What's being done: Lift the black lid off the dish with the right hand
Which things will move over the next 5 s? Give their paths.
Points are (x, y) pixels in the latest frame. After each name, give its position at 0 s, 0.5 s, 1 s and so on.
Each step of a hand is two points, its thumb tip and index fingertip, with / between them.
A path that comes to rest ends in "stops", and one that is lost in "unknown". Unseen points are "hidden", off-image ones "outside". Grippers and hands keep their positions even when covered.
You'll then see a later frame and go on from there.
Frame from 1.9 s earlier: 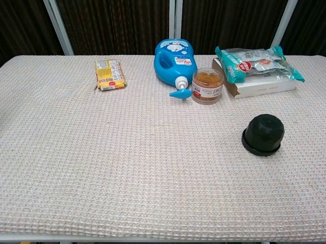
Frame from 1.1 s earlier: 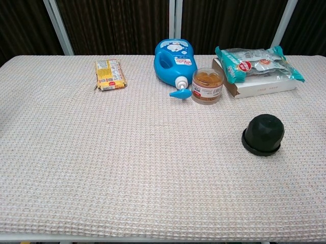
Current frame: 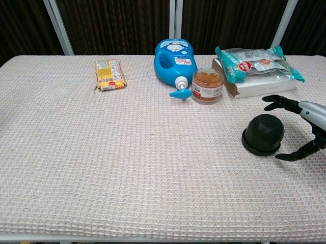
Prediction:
black dome-shaped lid: (264, 133) (263, 132) (263, 131) (263, 132) (266, 126) (277, 114) (309, 38) (299, 95) hidden (299, 100) (221, 89)
round black dish: (261, 141) (260, 141) (260, 140) (260, 140) (263, 133) (272, 121) (304, 45) (294, 102) hidden (292, 108) (218, 99)
right robot hand: (276, 157)/(263, 99) (267, 154)/(256, 100) (264, 155)/(253, 104) (262, 157)/(252, 105) (265, 149)/(254, 105) (274, 137)/(264, 99) (307, 70)/(296, 20) (298, 121)/(283, 80) outside (294, 126)/(284, 86) (222, 116)/(213, 71)

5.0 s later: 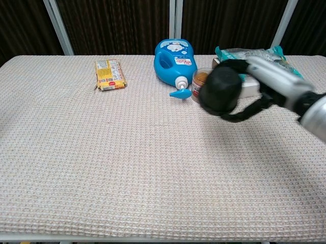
black dome-shaped lid: (221, 89) (302, 70) (291, 60) (261, 59) (262, 65) (279, 72) (234, 93) (267, 104) (291, 115) (281, 127) (281, 131)
round black dish: (218, 99) (297, 80) (285, 70) (256, 70) (258, 75) (275, 82) (231, 103) (264, 112) (287, 122) (279, 135) (281, 139)
right robot hand: (222, 116)/(213, 71) (298, 98)/(291, 56) (287, 89)/(280, 43) (258, 88)/(251, 40) (261, 93)/(253, 46) (279, 99)/(270, 54) (236, 121)/(224, 74) (267, 130)/(255, 87) (290, 139)/(280, 99) (281, 150)/(271, 111) (284, 154)/(271, 108)

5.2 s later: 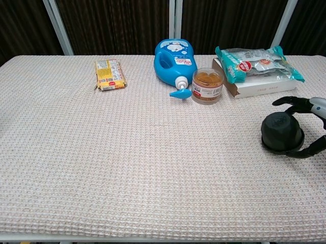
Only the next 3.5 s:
black dome-shaped lid: (281, 131) (290, 134) (290, 134) (295, 127) (320, 112) (325, 127) (325, 131) (325, 131)
right robot hand: (286, 154)/(273, 104) (288, 159)/(272, 102) (292, 153)/(277, 95) (297, 137)/(287, 82) (323, 117)/(319, 64) outside outside outside

